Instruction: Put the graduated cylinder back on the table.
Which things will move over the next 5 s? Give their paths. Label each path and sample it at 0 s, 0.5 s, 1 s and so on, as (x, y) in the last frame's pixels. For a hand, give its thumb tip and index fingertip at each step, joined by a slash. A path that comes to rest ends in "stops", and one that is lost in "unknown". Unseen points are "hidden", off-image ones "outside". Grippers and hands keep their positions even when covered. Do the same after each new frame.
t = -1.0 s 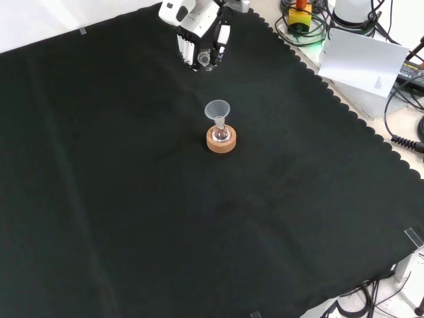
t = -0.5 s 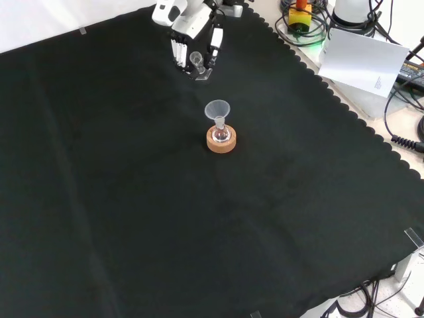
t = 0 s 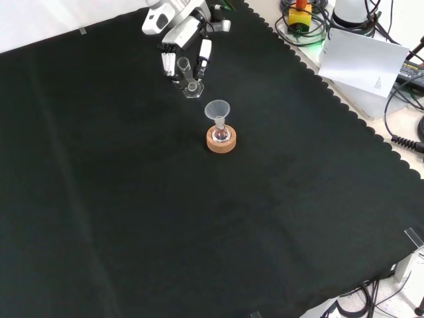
clear graduated cylinder: (189, 77) (176, 88) (168, 93) (163, 98) (161, 101) (160, 102) (160, 103) (159, 104) stops
robot hand: (197, 80)/(180, 85) (184, 91)/(166, 95) (176, 96)/(160, 100) (172, 100)/(155, 105) (170, 103)/(153, 108) (169, 105)/(152, 110) (168, 107)/(152, 111) (169, 108)/(151, 113) (171, 107)/(147, 111) (172, 103)/(137, 107) (169, 92)/(122, 92)

